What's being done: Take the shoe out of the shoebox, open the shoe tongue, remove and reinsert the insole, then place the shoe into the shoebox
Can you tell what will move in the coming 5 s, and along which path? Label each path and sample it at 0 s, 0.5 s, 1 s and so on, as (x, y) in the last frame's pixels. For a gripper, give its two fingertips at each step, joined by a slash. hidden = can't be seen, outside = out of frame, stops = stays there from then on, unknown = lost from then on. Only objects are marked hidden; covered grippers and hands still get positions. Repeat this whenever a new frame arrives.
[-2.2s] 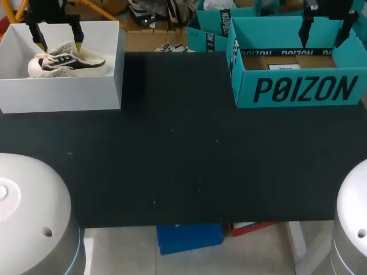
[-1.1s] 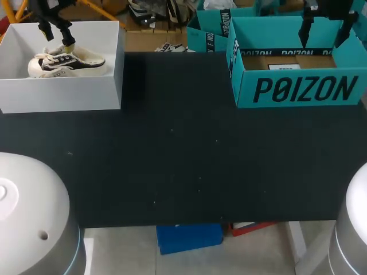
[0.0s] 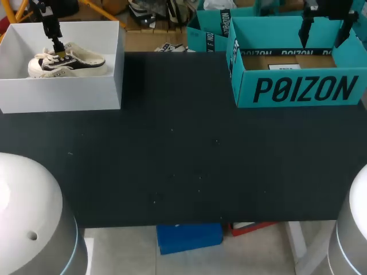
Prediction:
black and white canvas sneaker: (62, 81) (62, 81) (62, 81) (62, 81) (62, 81) (61, 76) (62, 67) (73, 50) (91, 38) (130, 62) (152, 91)
robot's left gripper: (60, 40)/(63, 57) (59, 53)/(59, 63) (62, 66)/(61, 75) (62, 76)/(61, 83) (65, 85)/(64, 90) (65, 83)/(65, 84) (64, 67)/(64, 67) (68, 42)/(68, 43) (93, 30)/(93, 30) (132, 51)/(133, 52) (158, 85)/(158, 86)

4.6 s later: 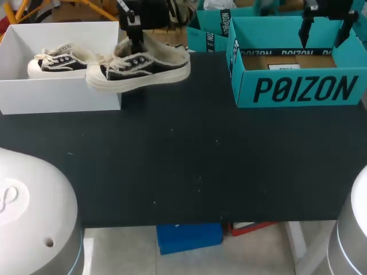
black and white canvas sneaker: (138, 68) (156, 96) (164, 118) (164, 133) (164, 138) stops
robot's left gripper: (139, 58)/(139, 59) (161, 90)/(161, 91) (167, 111)/(167, 112) (166, 126)/(166, 127) (168, 125)/(168, 132) (168, 95)/(165, 113) (139, 84)/(133, 104) (120, 88)/(113, 107) stops
robot's right gripper: (304, 47)/(333, 47) (304, 47)/(333, 47) (304, 47)/(333, 47) (304, 47)/(333, 47) (304, 47)/(333, 47) (304, 47)/(333, 47) (304, 47)/(333, 47) (304, 47)/(333, 47) (304, 47)/(333, 47) (304, 47)/(333, 47) (277, 73)/(303, 63)

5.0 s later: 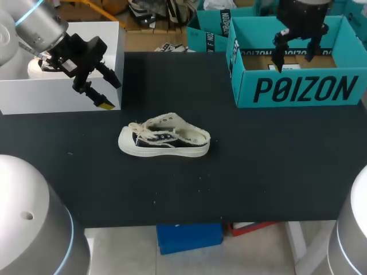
robot's right gripper: (277, 73)/(303, 63) (269, 98)/(285, 78) (263, 109)/(273, 87) (241, 126)/(246, 102) (225, 136)/(229, 112) (224, 139)/(228, 115) (214, 144)/(216, 120) (203, 147)/(204, 124) (198, 148)/(198, 126) (193, 153)/(194, 131) (193, 155)/(194, 133)

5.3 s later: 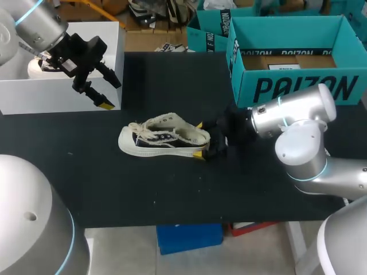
robot's left gripper: (119, 89)/(113, 108) (119, 89)/(113, 108) (126, 94)/(124, 110) (137, 94)/(143, 110) (134, 94)/(144, 109) (140, 104)/(161, 115) (137, 107)/(166, 113) (142, 109)/(171, 112) (156, 115)/(183, 123) (156, 123)/(182, 132) (159, 127)/(177, 134)

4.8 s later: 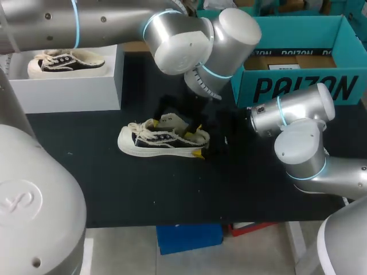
robot's left gripper: (156, 125)/(182, 134) (165, 129)/(173, 132) (168, 125)/(168, 125) (157, 117)/(158, 118) (145, 112)/(146, 112) (136, 115)/(137, 115) (131, 116)/(132, 116) (125, 112)/(145, 113) (140, 98)/(166, 109) (162, 102)/(167, 106) (166, 105)/(166, 105)

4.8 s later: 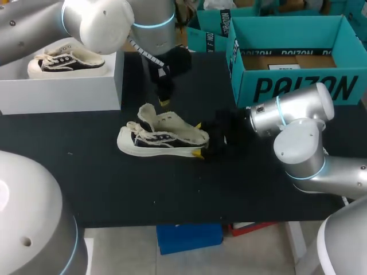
robot's left gripper: (166, 104)/(166, 104) (166, 108)/(166, 108) (168, 111)/(168, 111) (170, 117)/(170, 117) (170, 127)/(170, 127) (169, 132)/(169, 132) (169, 132)/(169, 132) (168, 133)/(168, 133) (167, 139)/(167, 139) (168, 149)/(168, 149) (170, 151)/(170, 151)

